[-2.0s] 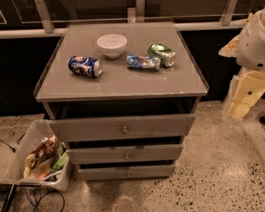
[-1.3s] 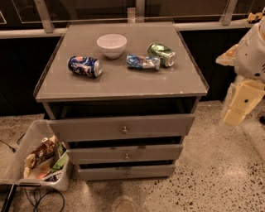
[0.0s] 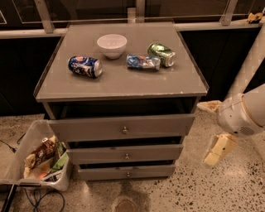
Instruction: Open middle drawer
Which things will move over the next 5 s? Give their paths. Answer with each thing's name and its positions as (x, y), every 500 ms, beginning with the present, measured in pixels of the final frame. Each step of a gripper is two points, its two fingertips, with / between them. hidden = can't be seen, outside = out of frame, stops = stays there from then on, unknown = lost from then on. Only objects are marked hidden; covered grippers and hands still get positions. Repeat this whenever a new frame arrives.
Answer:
robot gripper: (198, 105)/(207, 165) (184, 116)/(190, 170) (176, 127)/(176, 178) (171, 135)/(164, 183) (167, 136)/(157, 182) (164, 136)/(150, 181) (161, 137)/(146, 180) (165, 138)/(149, 179) (168, 137)/(152, 177) (167, 137)/(155, 176) (166, 137)/(157, 176)

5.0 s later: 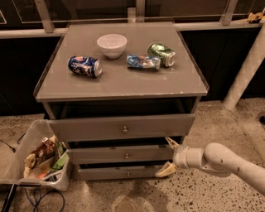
robot gripper: (166, 137)/(157, 176) (163, 137)/(155, 176) (157, 137)/(150, 176) (153, 138)/(146, 176) (150, 138)/(145, 176) (150, 139)/(145, 175) (152, 140)/(146, 171) (150, 142)/(147, 159) (149, 143)/(147, 155) stops

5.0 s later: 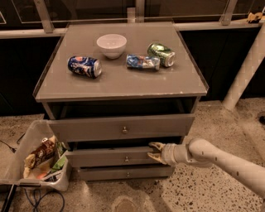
gray wooden drawer with knob: (124, 148) (124, 149) (124, 149) (123, 152) (124, 152) stops
robot gripper: (149, 144)/(148, 154) (149, 144)/(147, 154) (149, 145)/(147, 155) (148, 148)/(147, 158) (149, 149)/(148, 158) (149, 149)/(148, 158) (148, 151)/(147, 160) (148, 153)/(148, 159) (149, 156)/(149, 159) (149, 156)/(149, 159) (149, 153)/(148, 164)

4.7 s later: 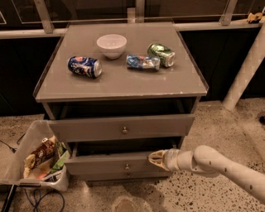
gray wooden drawer with knob: (124, 154) (124, 154) (124, 153) (124, 153) (124, 154) (123, 155) (123, 157) (123, 157) (123, 157) (123, 158) (122, 162)
robot gripper: (149, 156)/(149, 159) (150, 151)/(148, 167) (156, 140)/(151, 181) (157, 141)/(151, 181) (155, 143)/(150, 174) (153, 148)/(149, 167) (152, 154)/(149, 166) (152, 155)/(149, 167) (152, 155)/(149, 167) (152, 156)/(149, 169) (152, 162)/(149, 174)

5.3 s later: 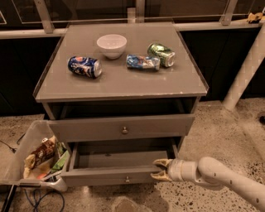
robot gripper: (153, 162)/(151, 175) (153, 163)/(151, 175) (154, 161)/(151, 176) (157, 159)/(153, 181) (163, 161)/(156, 190) (161, 166)/(158, 181) (161, 168)/(158, 180) (161, 168)/(158, 180) (160, 169)/(157, 185) (160, 170)/(156, 189) (160, 171)/(158, 183)

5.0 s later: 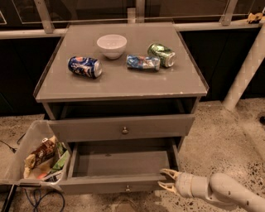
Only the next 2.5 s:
robot gripper: (160, 171)/(158, 183) (163, 173)/(163, 183) (164, 175)/(164, 184) (164, 177)/(163, 185) stops

